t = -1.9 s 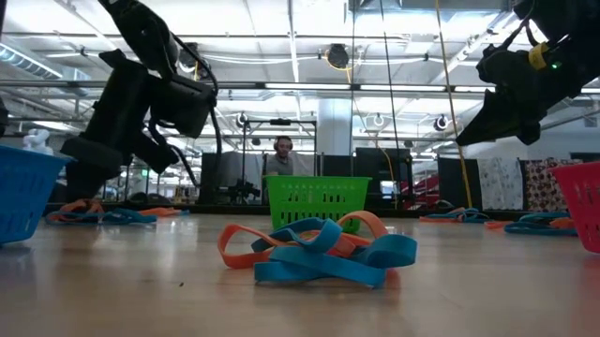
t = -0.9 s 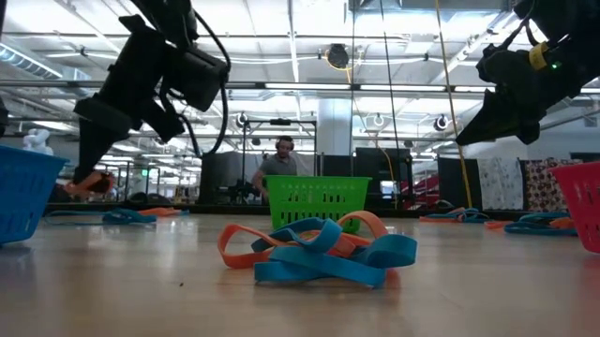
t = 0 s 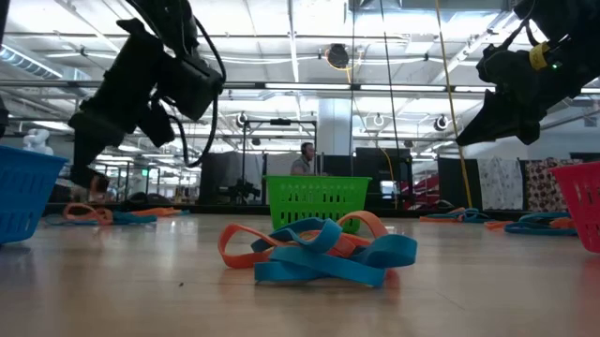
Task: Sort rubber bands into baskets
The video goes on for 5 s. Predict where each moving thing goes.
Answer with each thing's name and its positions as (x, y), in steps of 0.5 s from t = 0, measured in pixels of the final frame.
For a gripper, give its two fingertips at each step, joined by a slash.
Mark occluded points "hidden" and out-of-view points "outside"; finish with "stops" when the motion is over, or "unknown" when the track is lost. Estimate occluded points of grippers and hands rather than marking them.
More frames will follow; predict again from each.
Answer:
black rubber band: (89, 179) (96, 189) (97, 195) (101, 195) (103, 187) (105, 177) (133, 176) (161, 174) (286, 131) (319, 151) (323, 203)
orange rubber band: (97, 189) (105, 198) (104, 202) (106, 202) (97, 193) (85, 183) (112, 195) (138, 207) (143, 210) stops
robot's left gripper: (73, 167)/(73, 167) (80, 176)/(80, 176) (92, 183)/(92, 183) (96, 184)/(96, 184) (92, 184)/(92, 184) (113, 173)/(113, 173) (116, 174)/(116, 174) (134, 171)/(134, 171) (295, 120)/(295, 120) (305, 152)/(305, 152) (304, 154)/(306, 152)

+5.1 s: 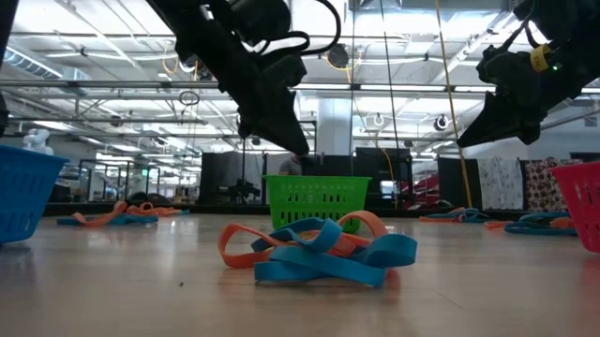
black rubber band: (544, 221) (544, 221) (544, 221) (544, 221) (544, 221) (544, 221) (544, 221) (544, 221) (498, 206) (448, 163) (409, 147)
robot's left gripper: (304, 154)/(307, 151) (323, 133)/(328, 129) (367, 125)/(372, 123) (334, 90)/(336, 87) (327, 85)/(327, 82) (326, 95)/(326, 92) (323, 112)/(322, 109) (323, 112)/(322, 109) (330, 116)/(329, 113) (374, 138)/(375, 137) (395, 123)/(396, 141)
robot's right gripper: (459, 145)/(459, 145) (459, 145)/(459, 145) (464, 152)/(464, 152) (484, 173)/(484, 173) (495, 190)/(497, 191) (518, 185)/(524, 189) (559, 215)/(571, 215) (569, 230)/(576, 231) (514, 191)/(514, 191) (446, 146)/(446, 146) (432, 144)/(432, 144)

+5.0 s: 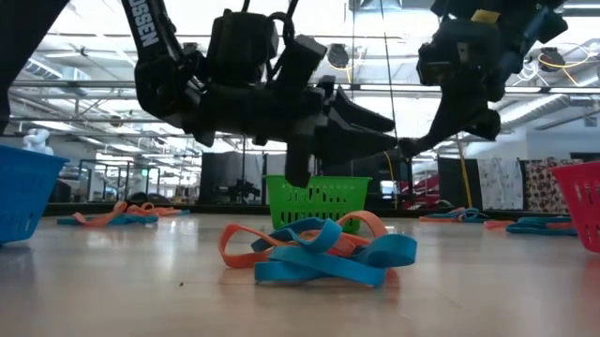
black rubber band: (409, 147) (393, 147) (392, 146) (391, 143) (369, 140) (337, 140) (326, 157) (317, 166) (316, 172) hidden hidden
robot's left gripper: (395, 123)/(396, 141) (393, 127)/(397, 153) (393, 125)/(397, 152) (394, 136)/(394, 138) (382, 136)/(382, 137) (342, 110)/(342, 111) (330, 149)/(330, 149) (325, 154)/(325, 154) (323, 153)/(327, 153) (323, 150)/(328, 149) (321, 139)/(327, 137)
robot's right gripper: (432, 144)/(432, 144) (413, 140)/(413, 141) (412, 138)/(412, 138) (411, 137)/(411, 137) (401, 132)/(402, 136) (405, 151)/(408, 155) (449, 179)/(455, 176) (467, 204)/(473, 200) (475, 216)/(479, 211) (486, 218)/(489, 214) (489, 208)/(489, 208)

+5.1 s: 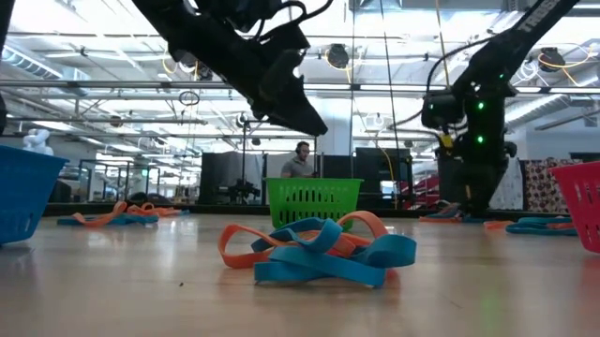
black rubber band: (466, 210) (439, 168) (401, 128) (399, 123) (397, 118) (399, 119) (392, 121) (352, 137) (324, 154) (316, 167) hidden
robot's left gripper: (321, 133)/(327, 131) (344, 103)/(345, 97) (368, 90)/(373, 88) (380, 82)/(391, 81) (404, 100)/(425, 104) (399, 107)/(417, 112) (402, 113)/(403, 114) (355, 127)/(355, 128) (321, 164)/(321, 165) (319, 164)/(323, 167) (307, 127)/(311, 127)
robot's right gripper: (485, 201)/(485, 201) (447, 170)/(447, 170) (412, 137)/(412, 137) (412, 133)/(412, 133) (406, 128)/(406, 128) (408, 129)/(408, 129) (408, 131)/(408, 132) (426, 149)/(426, 154) (419, 141)/(419, 147) (414, 120)/(415, 124) (402, 96)/(405, 96)

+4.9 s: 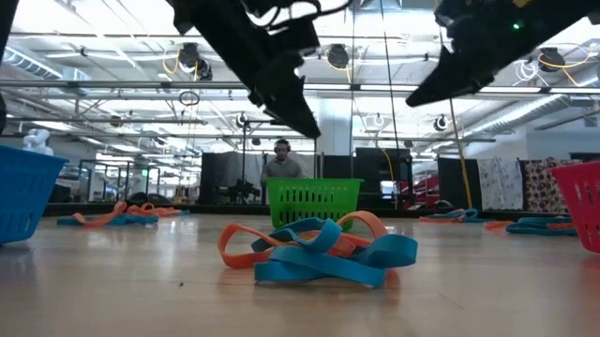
orange rubber band: (143, 210) (143, 210) (143, 210) (143, 210) (143, 210) (143, 210) (145, 210) (109, 161) (64, 98) (19, 36) hidden
robot's left gripper: (313, 134)/(318, 135) (208, 145)/(205, 145) (156, 139)/(153, 142) (177, 153)/(172, 162) (154, 189)/(151, 191) (145, 208)/(141, 210) (150, 213)/(150, 213) (176, 161)/(176, 161) (132, 81)/(132, 80) (5, 37)/(5, 36) outside
robot's right gripper: (406, 103)/(409, 104) (396, 107)/(398, 104) (372, 105)/(376, 102) (368, 115)/(372, 113) (365, 115)/(369, 114) (368, 121)/(372, 119) stops

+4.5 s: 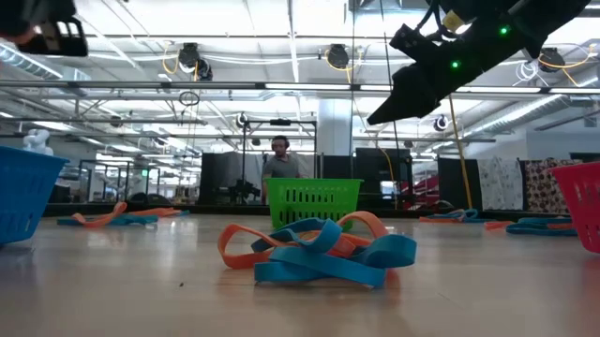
orange rubber band: (444, 216) (444, 216) (444, 216) (444, 216) (444, 216) (444, 216) (444, 216) (440, 209) (406, 178) (377, 119) (372, 73)
robot's left gripper: (5, 37)/(5, 36) outside outside (295, 87)/(290, 86) (293, 89)/(291, 85) (289, 76)/(285, 73) (288, 81)/(283, 79) (287, 85)/(282, 82) (291, 90)/(286, 87) (311, 88)/(308, 88) (338, 53)/(331, 49)
robot's right gripper: (369, 122)/(373, 120) (370, 122)/(373, 121) (370, 122)/(373, 121) (381, 135)/(385, 133) (432, 174)/(438, 173) (433, 209)/(441, 210) (430, 212)/(438, 213) (426, 212)/(426, 212) (396, 172)/(396, 172) (353, 108)/(353, 108) (359, 32)/(359, 32)

